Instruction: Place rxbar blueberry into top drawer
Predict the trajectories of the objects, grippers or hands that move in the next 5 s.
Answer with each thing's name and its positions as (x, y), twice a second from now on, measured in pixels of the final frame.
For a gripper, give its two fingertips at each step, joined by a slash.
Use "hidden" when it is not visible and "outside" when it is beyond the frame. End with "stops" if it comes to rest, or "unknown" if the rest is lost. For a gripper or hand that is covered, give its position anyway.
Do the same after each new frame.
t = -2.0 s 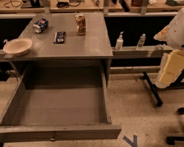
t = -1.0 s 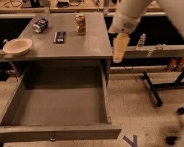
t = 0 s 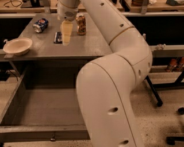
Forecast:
robot gripper: (66, 44)/(59, 19) (64, 43)/(60, 18) (66, 40)/(67, 17) (63, 44)/(66, 19) (62, 45)/(66, 19) (60, 43)/(65, 19) (58, 43)/(64, 19) (57, 43)/(65, 20) (55, 43)/(66, 24) (54, 42)/(65, 28) (55, 40)/(62, 31)

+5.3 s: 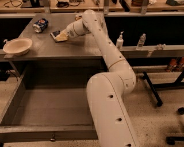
dark blue rxbar blueberry: (58, 36) (58, 36) (58, 36) (57, 34) (57, 32) (72, 38) (81, 47) (83, 56) (80, 63) (77, 70) (76, 78)
robot gripper: (55, 39)/(60, 33) (56, 38)/(60, 34) (56, 38)/(60, 34) (58, 36)/(60, 31) (60, 34)/(60, 28) (75, 40)/(76, 33) (82, 49)/(84, 42) (84, 58)/(86, 52) (82, 64)/(82, 60) (79, 70)/(79, 67) (77, 77)/(77, 75)

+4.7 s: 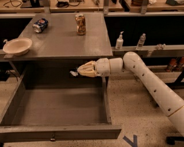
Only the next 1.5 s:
dark blue rxbar blueberry: (76, 72) (77, 80) (84, 92) (91, 101)
robot gripper: (78, 71)/(78, 69) (78, 79)/(77, 77) (79, 87)/(78, 75) (79, 94)/(78, 70)

